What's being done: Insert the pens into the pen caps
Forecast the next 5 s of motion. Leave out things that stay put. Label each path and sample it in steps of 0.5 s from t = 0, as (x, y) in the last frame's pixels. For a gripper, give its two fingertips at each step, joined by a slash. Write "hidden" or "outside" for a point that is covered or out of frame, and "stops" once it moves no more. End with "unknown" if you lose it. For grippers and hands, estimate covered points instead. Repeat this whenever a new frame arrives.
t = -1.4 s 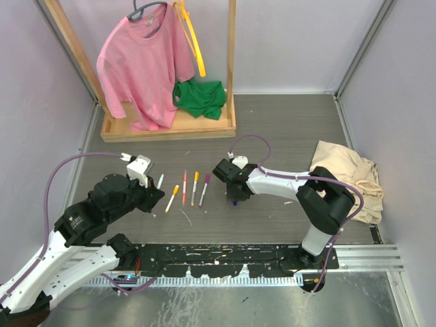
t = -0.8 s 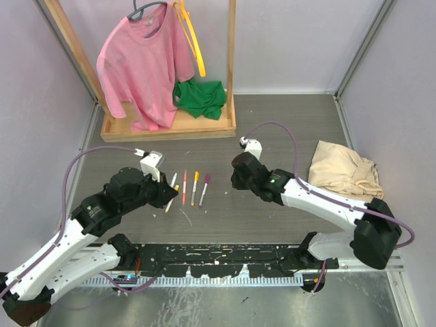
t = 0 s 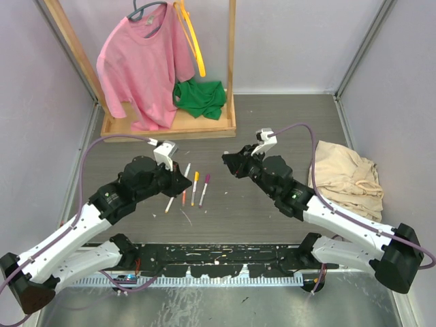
white pen: (185, 176) (191, 167) (191, 166) (191, 164) (191, 164) (191, 163) (191, 163) (191, 164) (191, 170) (191, 175) (191, 168)
blue pen cap: (225, 157) (206, 145) (199, 139) (198, 140) (198, 141) (197, 143) (196, 146) (196, 148) (198, 153) (200, 159) (197, 151)
robot's left gripper: (188, 181)/(190, 182) (197, 171)/(199, 172) (198, 170)/(199, 172) (198, 169)/(199, 170) (198, 168)/(199, 170) (198, 168)/(199, 170) (198, 168)/(199, 169) (196, 168)/(197, 169) (197, 174)/(198, 175) (195, 182)/(196, 183) (196, 165)/(197, 166)
robot's right gripper: (224, 155)/(227, 155) (205, 142)/(207, 141) (199, 135)/(200, 134) (198, 137)/(199, 136) (197, 139)/(198, 138) (196, 139)/(197, 138) (195, 143)/(196, 142) (194, 146)/(194, 145) (197, 155)/(198, 154) (197, 163)/(197, 162) (193, 162)/(198, 159)

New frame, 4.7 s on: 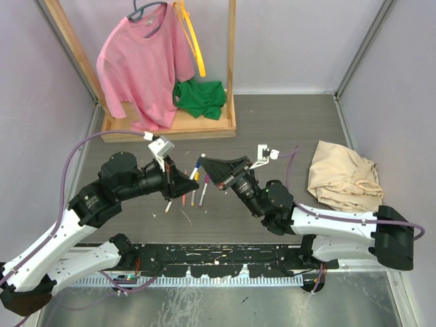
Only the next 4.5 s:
white pen: (191, 177) (188, 165) (189, 171) hidden hidden hidden hidden (214, 198) stops
blue pen cap: (200, 161) (193, 148) (194, 155) hidden hidden hidden hidden hidden (216, 187) (216, 187)
robot's left gripper: (196, 180)/(197, 182) (194, 164)/(195, 165) (190, 173)/(192, 174) (201, 191)/(203, 192) (209, 199)/(211, 199) (211, 201)/(213, 201) (211, 201)/(216, 202) (209, 194)/(218, 196) (183, 167)/(206, 176) (138, 178)/(163, 183)
robot's right gripper: (198, 161)/(199, 160) (195, 162)/(202, 157) (217, 178)/(228, 175) (230, 188)/(242, 188) (232, 191)/(245, 192) (234, 193)/(247, 195) (234, 193)/(247, 195) (234, 195)/(249, 197) (242, 181)/(265, 181) (264, 175)/(288, 176)

